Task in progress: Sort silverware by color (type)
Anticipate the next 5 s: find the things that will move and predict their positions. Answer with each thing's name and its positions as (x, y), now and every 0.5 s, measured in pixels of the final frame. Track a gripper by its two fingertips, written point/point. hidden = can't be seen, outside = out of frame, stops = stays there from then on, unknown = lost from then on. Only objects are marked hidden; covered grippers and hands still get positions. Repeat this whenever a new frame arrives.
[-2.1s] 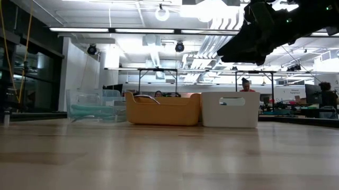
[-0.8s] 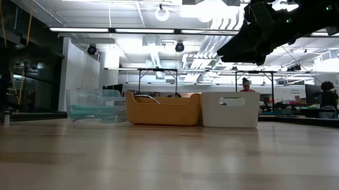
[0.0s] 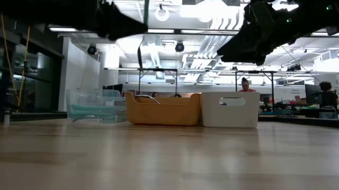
spoon with teal handle: (144, 28) (133, 36) stops
robot's left gripper: (150, 25)/(150, 25) (136, 40)/(137, 39) (137, 40)/(137, 40) (137, 39)/(137, 38) stops
robot's right gripper: (218, 53)/(220, 60) (216, 54)/(219, 60) (216, 54)/(218, 60) (215, 52)/(217, 58) (215, 52)/(217, 58) (214, 47)/(215, 54) (214, 44)/(215, 51) (213, 43)/(214, 50) (213, 37)/(213, 45) stops

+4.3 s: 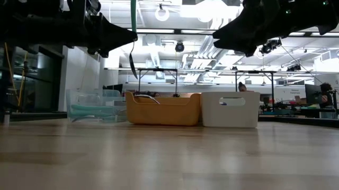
spoon with teal handle: (133, 34) (133, 34) (133, 34) (134, 36) (138, 46) (119, 67) (109, 89) (102, 98) (100, 108) (99, 112) (99, 112)
robot's left gripper: (137, 37)/(137, 37) (138, 37)/(137, 37) (138, 37)/(137, 37) (138, 37)/(137, 37) (144, 44)/(144, 44) (119, 66)/(119, 66) (110, 90)/(111, 90) (103, 98)/(105, 98) (109, 88)/(113, 88) (143, 46)/(145, 41) (136, 22)/(134, 14)
robot's right gripper: (213, 36)/(213, 44) (213, 36)/(213, 44) (213, 36)/(213, 44) (213, 36)/(213, 44) (214, 37)/(213, 46) (214, 38)/(214, 47) (215, 41)/(215, 49) (215, 42)/(215, 51) (215, 42)/(215, 51) (216, 40)/(215, 50) (214, 35)/(213, 45)

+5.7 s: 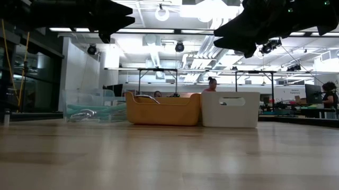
robot's left gripper: (135, 19)/(133, 12) (135, 19)/(133, 12) (135, 19)/(133, 12) (135, 18)/(133, 11) (130, 10)/(129, 4) (114, 26)/(110, 21) (107, 30)/(103, 23) (97, 30)/(91, 24) (81, 37)/(72, 29) (83, 37)/(75, 31) (85, 40)/(79, 34)
robot's right gripper: (214, 34)/(213, 44) (214, 35)/(213, 44) (213, 29)/(212, 38) (213, 28)/(212, 38) (213, 29)/(212, 38) (213, 30)/(212, 39) (214, 31)/(212, 41) (215, 31)/(213, 40) (217, 29)/(214, 39) (217, 28)/(214, 39) (236, 15)/(234, 20)

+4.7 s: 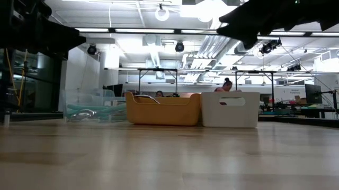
robot's right gripper: (218, 23)/(215, 33) (250, 25)/(249, 26) (250, 40)/(250, 40) (261, 44)/(261, 44) (266, 44)/(266, 44) (267, 42)/(267, 42) (275, 25)/(275, 25) stops

